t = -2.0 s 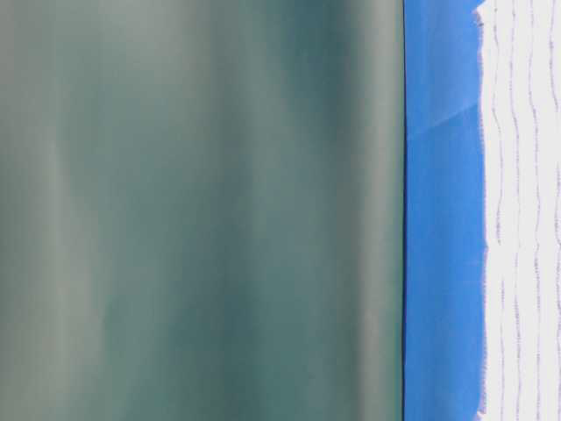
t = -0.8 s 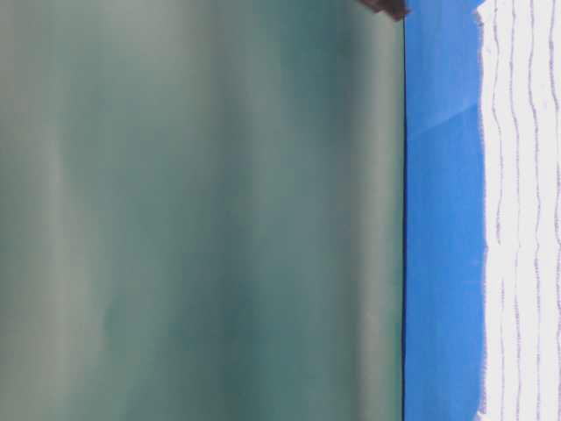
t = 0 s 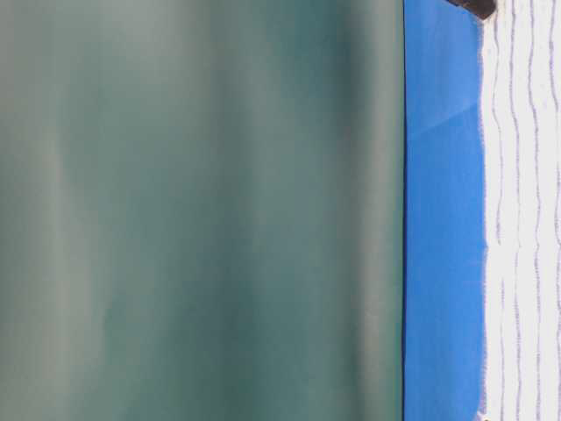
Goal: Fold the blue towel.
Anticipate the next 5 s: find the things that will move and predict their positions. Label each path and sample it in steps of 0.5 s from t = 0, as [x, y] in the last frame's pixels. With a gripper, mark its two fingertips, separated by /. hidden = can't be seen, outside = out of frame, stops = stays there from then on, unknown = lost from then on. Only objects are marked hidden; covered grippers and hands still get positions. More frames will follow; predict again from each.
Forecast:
white towel with blue stripes: [524, 210] [524, 210] [522, 210] [514, 210] [486, 209] [506, 208] [535, 175] [552, 76] [559, 37] stops
left gripper: outside [505, 407]/[495, 397] [494, 407]/[486, 400] [461, 416]/[453, 409] outside outside outside outside outside outside outside
right gripper: [489, 17]/[482, 18] [490, 19]/[483, 23] [484, 21]/[478, 25] [434, 32]/[427, 37] [376, 23]/[368, 28] [399, 11]/[391, 16] outside outside outside outside outside

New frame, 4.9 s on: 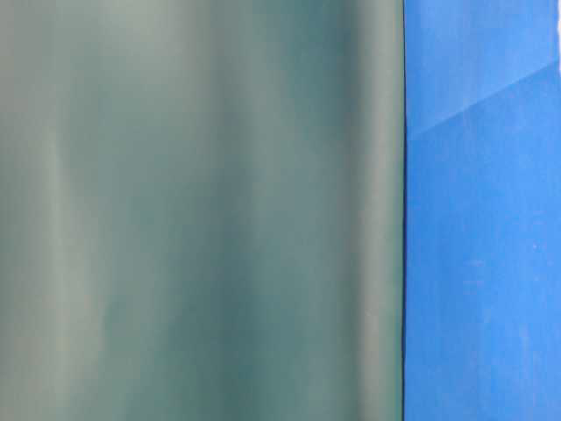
white towel with blue stripes: [559, 37] [559, 37] [559, 48] [537, 106] [514, 164] [491, 208] [471, 181] [447, 100] [468, 62] [503, 83] [499, 156]
left gripper: outside outside outside outside outside outside [419, 354]/[407, 347] [407, 63]/[393, 56] [386, 1]/[373, 1] [497, 0]/[484, 0] [537, 89]/[532, 85]
right gripper: outside outside outside outside outside outside [328, 33]/[320, 40] [268, 104]/[262, 110] outside outside outside

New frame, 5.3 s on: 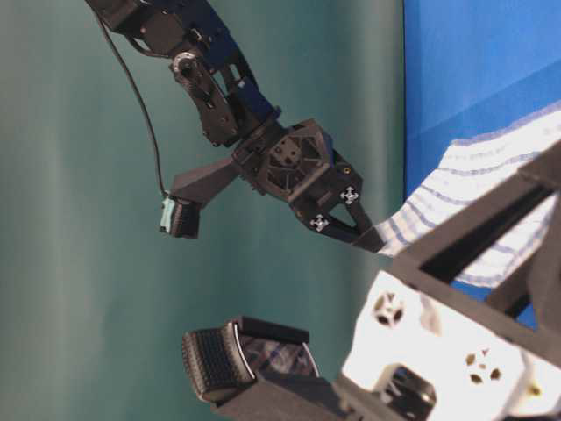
white towel with blue stripes: [495, 202] [510, 215] [510, 215] [510, 215] [509, 215] [509, 215] [508, 215] [505, 215] [495, 215] [464, 213] [479, 202]
left gripper: [559, 145]/[559, 139] [559, 276]/[552, 261] [462, 295]/[454, 283] [388, 306]/[381, 297] [414, 289]/[408, 281] [441, 272]/[435, 265] [461, 259]/[457, 254] [451, 261]/[447, 257] [419, 255]/[414, 249] [382, 262]/[375, 256] [437, 262]/[426, 254]
right gripper: [383, 246]/[377, 252] [390, 258]/[382, 265] [368, 207]/[361, 214] [359, 166]/[352, 173] [398, 169]/[391, 175] [437, 171]/[430, 177] [467, 172]/[461, 178] [457, 168]/[451, 174] [440, 167]/[433, 173] [388, 144]/[379, 152] [428, 103]/[418, 113]

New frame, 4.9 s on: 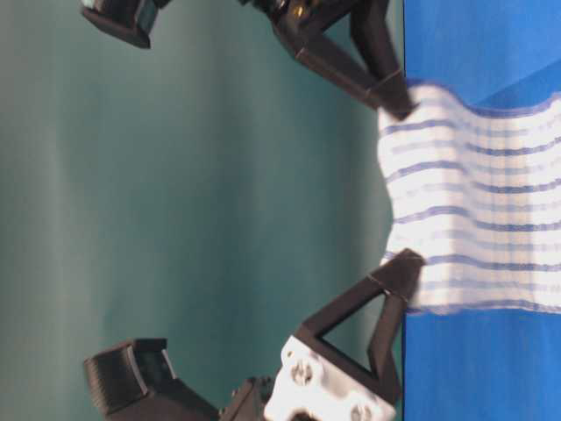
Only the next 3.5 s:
white towel with blue stripes: [473, 203] [507, 197] [530, 199] [543, 206] stops
left gripper: [423, 260]/[414, 252] [496, 273]/[482, 262] [538, 281]/[528, 271] [558, 292]/[556, 283] [559, 299]/[525, 281] [379, 359]/[365, 322] outside outside
right gripper: [413, 109]/[402, 118] [499, 76]/[486, 87] [540, 68]/[529, 81] [558, 62]/[556, 75] [559, 47]/[513, 77] [384, 17]/[349, 55] outside outside

